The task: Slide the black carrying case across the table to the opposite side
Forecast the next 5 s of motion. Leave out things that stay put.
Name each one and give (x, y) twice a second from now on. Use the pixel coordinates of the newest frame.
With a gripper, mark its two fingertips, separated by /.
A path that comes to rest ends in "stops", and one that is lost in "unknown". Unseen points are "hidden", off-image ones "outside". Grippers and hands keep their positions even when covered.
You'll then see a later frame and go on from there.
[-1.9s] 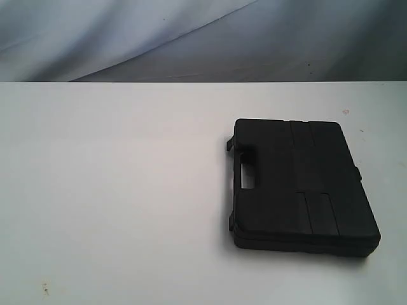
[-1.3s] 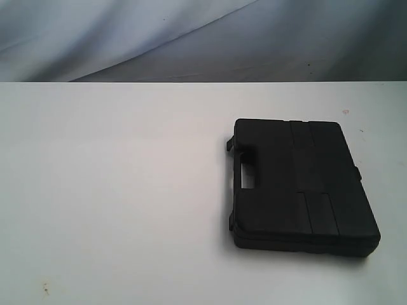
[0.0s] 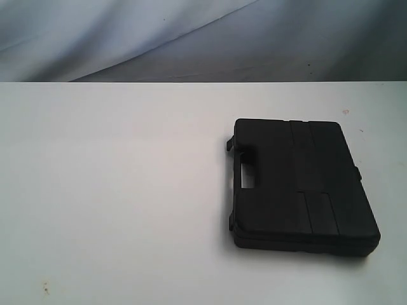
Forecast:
robot's right gripper: outside outside outside outside outside outside (321, 214)/(321, 214) (244, 159)/(244, 159) (228, 156)/(228, 156) (223, 168)/(242, 168) (223, 171)/(242, 171)

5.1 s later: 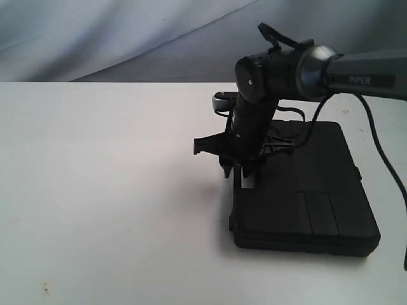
black carrying case: (300, 184) (290, 182) (272, 178) (256, 175) (242, 172) (237, 171) (235, 170) stops
robot's right gripper: (223, 175)/(242, 175) (228, 180)/(238, 180) (209, 177)/(219, 178) (181, 175)/(190, 176) (173, 171)/(182, 172) (171, 168)/(180, 170) (170, 169)/(179, 171) (165, 167)/(179, 170) (169, 154)/(183, 156) (184, 93)/(186, 93) (180, 6)/(180, 6)

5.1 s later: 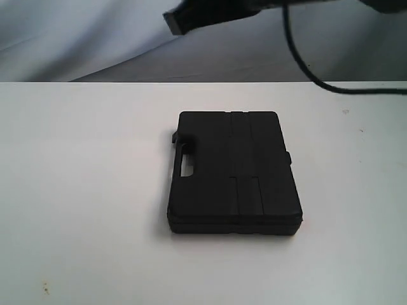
robot's right gripper: outside (324, 33)/(324, 33) outside outside outside outside outside outside outside outside outside

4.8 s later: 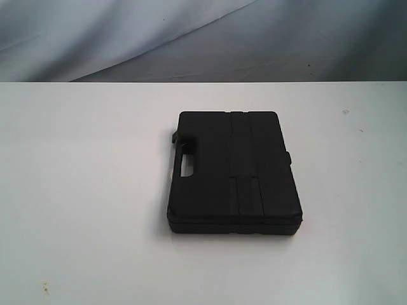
robot's left gripper: outside outside outside outside (76, 141)/(76, 141) (146, 156)/(146, 156) (180, 150)/(180, 150) (172, 157)/(189, 157) (172, 160)/(189, 160) (176, 159)/(193, 159) (180, 170)/(189, 170)

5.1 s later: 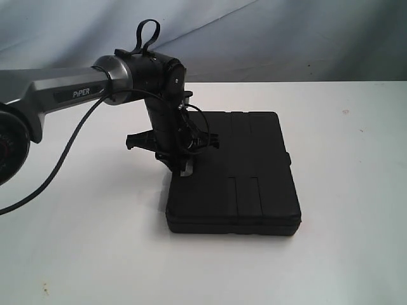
black carrying case: (233, 171) (220, 171) (192, 167) (155, 173) (121, 179) (119, 179) (113, 179) (110, 179) stops
robot's left gripper: (180, 170)/(188, 170) (168, 168)/(176, 168) (142, 164)/(151, 164) (105, 171)/(114, 171) (74, 177)/(82, 177) (74, 177)/(83, 177) (63, 175)/(72, 176) (61, 175)/(70, 176) (61, 176)/(70, 176) (61, 176)/(70, 176) (54, 172)/(69, 174)

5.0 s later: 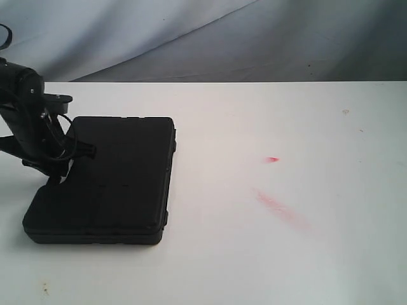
robot's left gripper: (54, 172)/(69, 174) (14, 97)/(33, 99) outside outside outside outside outside outside outside outside outside

